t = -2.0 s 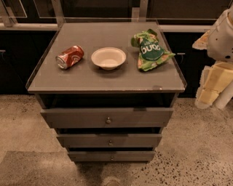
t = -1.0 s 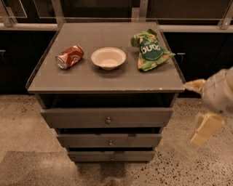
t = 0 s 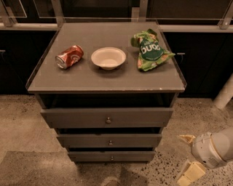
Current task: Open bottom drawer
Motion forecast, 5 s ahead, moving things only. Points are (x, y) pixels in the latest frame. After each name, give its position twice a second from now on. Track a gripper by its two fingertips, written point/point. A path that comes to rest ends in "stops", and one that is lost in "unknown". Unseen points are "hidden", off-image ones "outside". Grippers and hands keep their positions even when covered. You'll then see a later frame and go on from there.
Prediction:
robot gripper: (178, 137)/(178, 185) (172, 147)/(167, 185) (158, 153)/(155, 185) (148, 160)/(146, 185) (147, 163)/(144, 185) (142, 158)/(136, 184) (139, 152)/(130, 179) (140, 148)/(128, 173) (139, 148)/(128, 174) (140, 148)/(127, 171) (139, 149)/(128, 171)

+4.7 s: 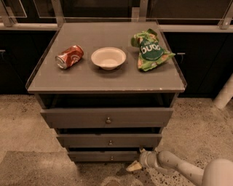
gray wooden drawer: (111, 155) (111, 155) (111, 156) (111, 156) (111, 157) (111, 157) (111, 158) (111, 159) (111, 160) (110, 161) (110, 162)
robot gripper: (140, 149)/(127, 170) (139, 149)/(128, 172) (139, 149)/(130, 173) (140, 149)/(133, 175) (141, 149)/(136, 177) (141, 149)/(137, 178) (141, 152)/(139, 181) (140, 154)/(140, 183) (138, 155)/(139, 185) (137, 157)/(140, 185) (136, 159)/(141, 185)

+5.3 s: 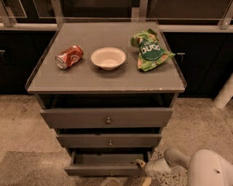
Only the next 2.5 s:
gray wooden drawer: (110, 163) (110, 165) (110, 167) stops
robot gripper: (135, 161)/(142, 185) (133, 165)/(143, 185) (130, 169)/(143, 185) (131, 170)/(144, 185) (138, 171)/(147, 185) (146, 171)/(150, 185)

